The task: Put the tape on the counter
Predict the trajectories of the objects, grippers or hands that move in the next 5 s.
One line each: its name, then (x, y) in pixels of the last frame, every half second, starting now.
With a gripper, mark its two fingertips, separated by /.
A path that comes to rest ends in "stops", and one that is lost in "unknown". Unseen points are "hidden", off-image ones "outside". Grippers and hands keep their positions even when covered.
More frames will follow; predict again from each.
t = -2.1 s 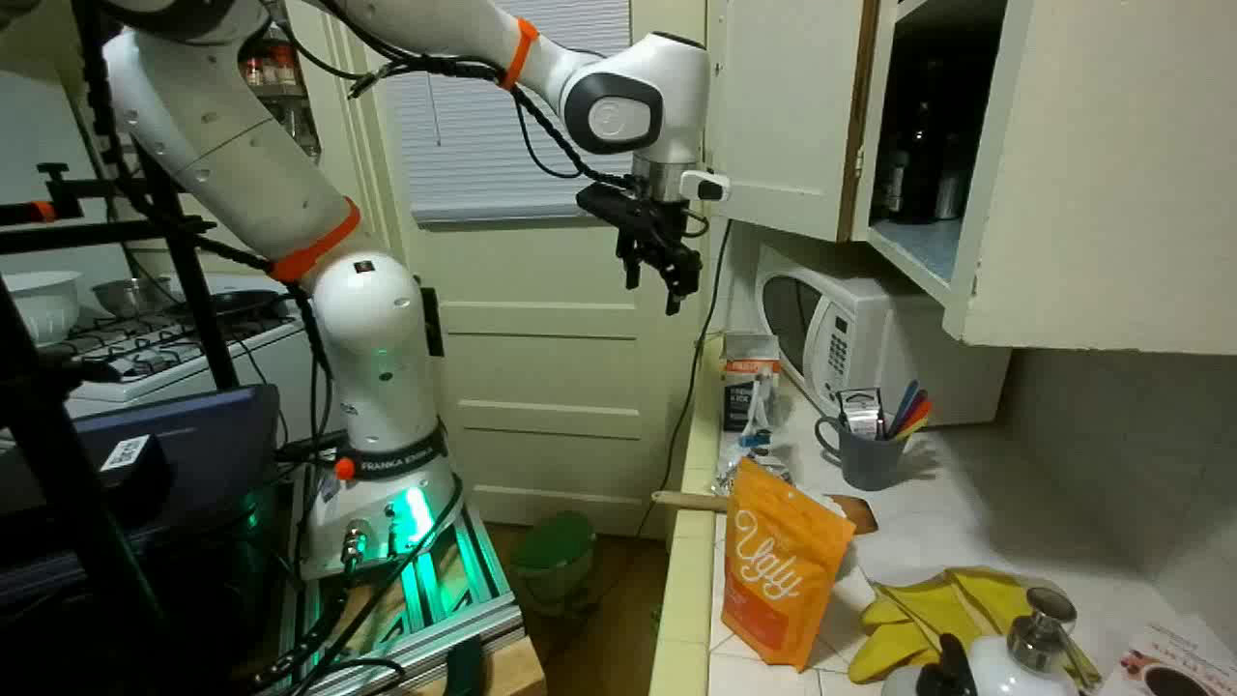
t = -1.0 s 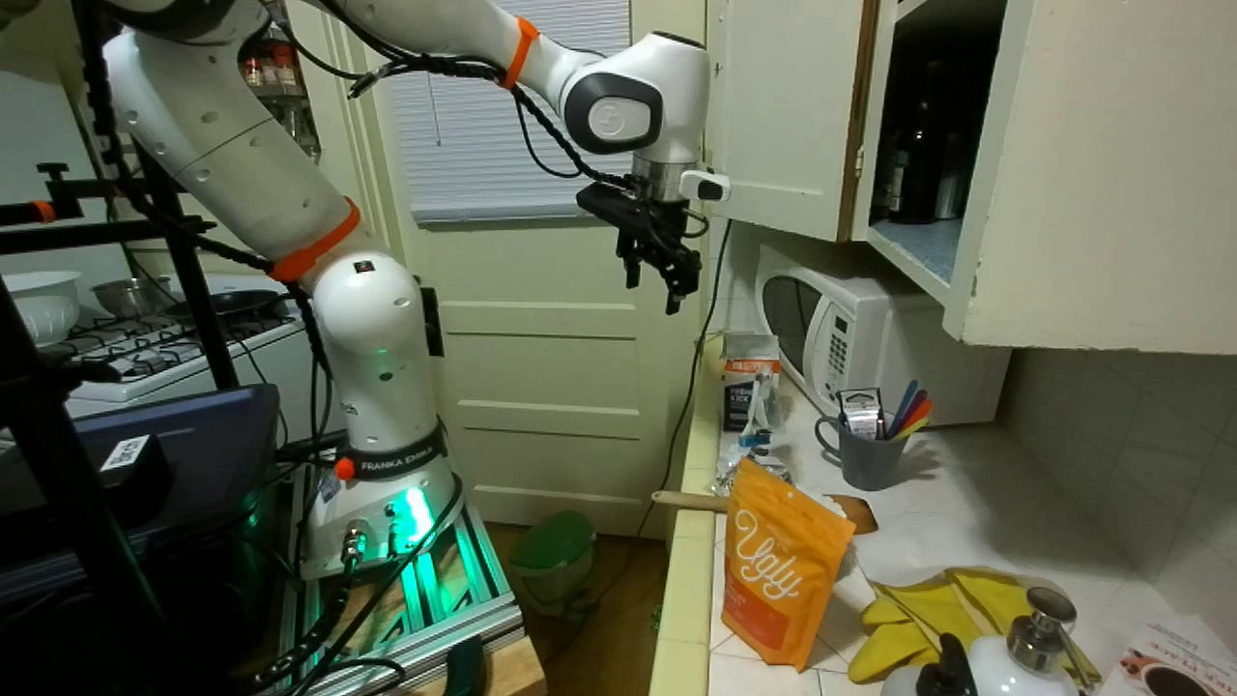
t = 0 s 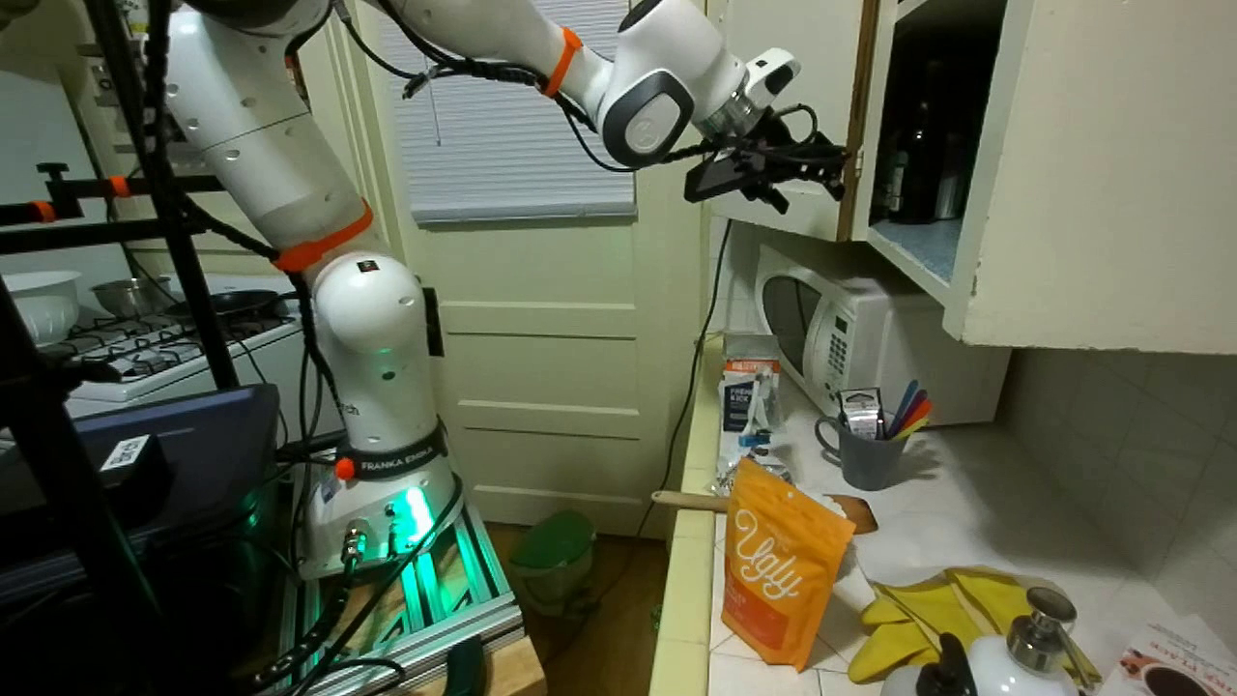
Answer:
gripper: (839, 196)/(787, 210) (906, 213)/(852, 226) (905, 261)/(857, 259) (946, 226)/(903, 219) (943, 226)/(912, 210) (944, 232)/(917, 216) (952, 228)/(915, 225) (968, 240)/(931, 234) (988, 237)/(952, 227) (1007, 245)/(971, 233) (1028, 234)/(1000, 225)

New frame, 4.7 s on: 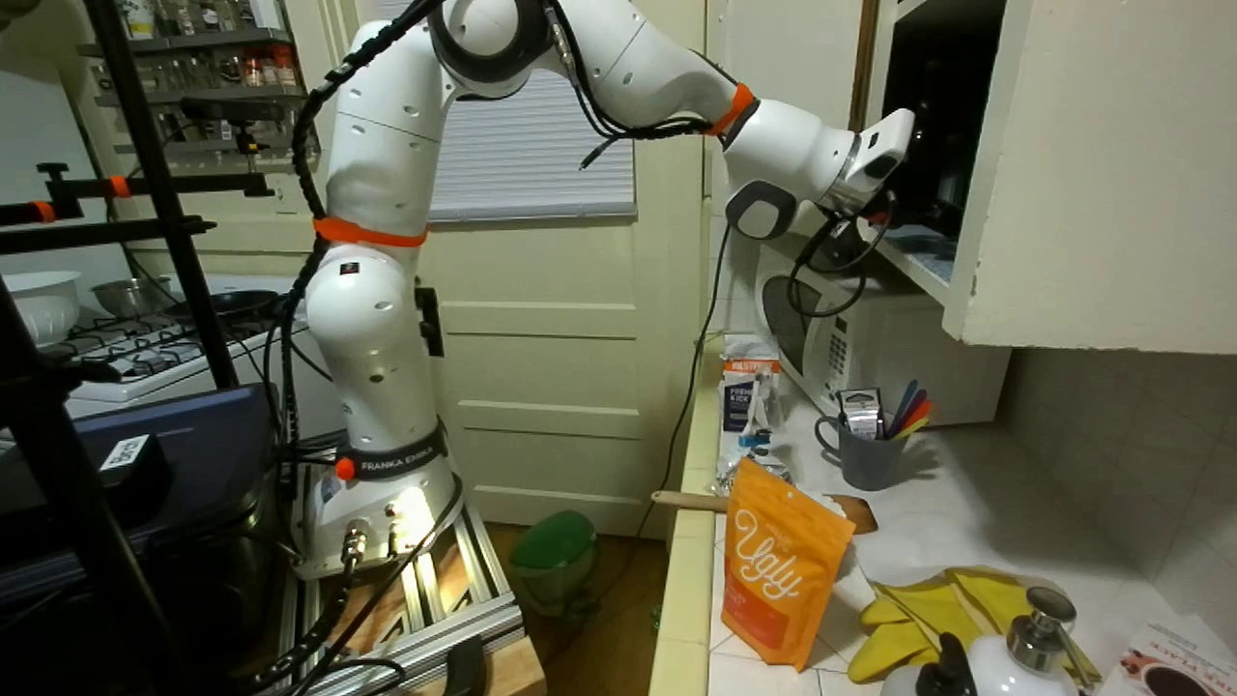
white tape roll: hidden hidden hidden (910, 238) (822, 260) (733, 283) (678, 304) (667, 340) (673, 376) (685, 392) (698, 398)
gripper: (1014, 246)/(979, 233) (1030, 230)/(1006, 222) (1026, 231)/(1000, 224) (959, 240)/(925, 234) (858, 207)/(818, 204) (736, 261)/(703, 253) (701, 329)/(672, 321) (691, 356)/(658, 352) (703, 386)/(668, 390) (705, 404)/(670, 411) (719, 409)/(686, 417)

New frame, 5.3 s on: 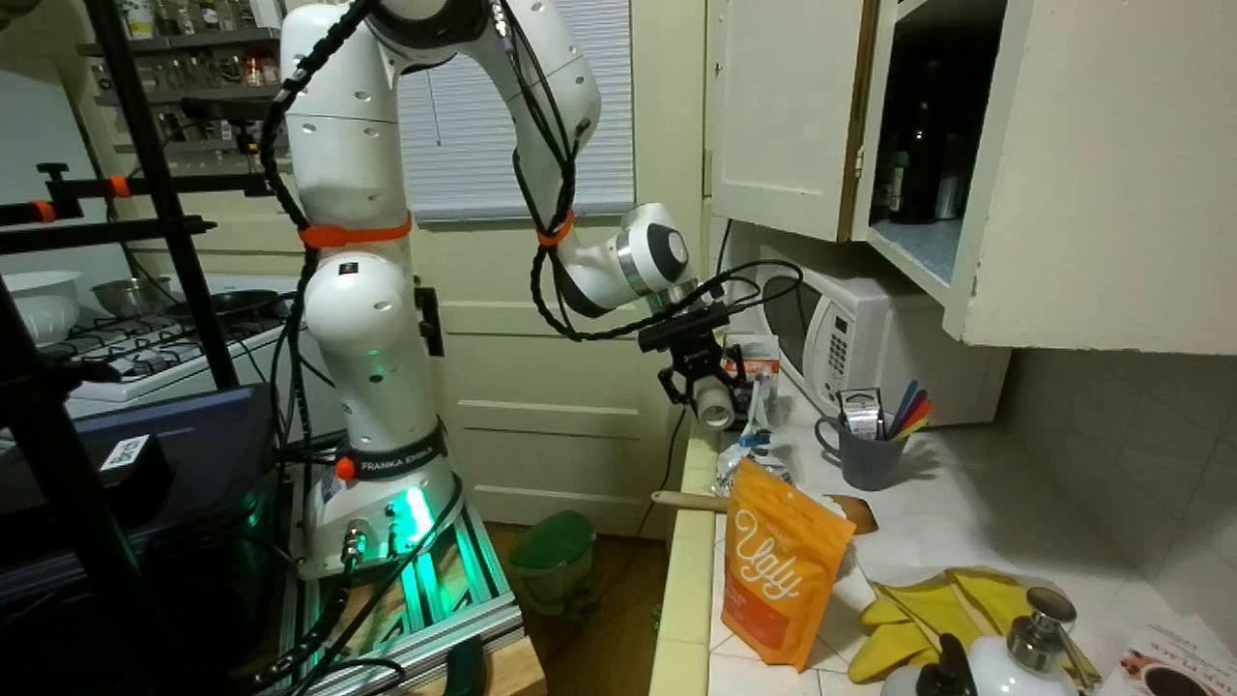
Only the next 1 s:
white tape roll: (713, 402) (729, 418) (736, 454)
gripper: (736, 410)/(703, 420) (753, 423)/(722, 434) (771, 415)/(723, 433)

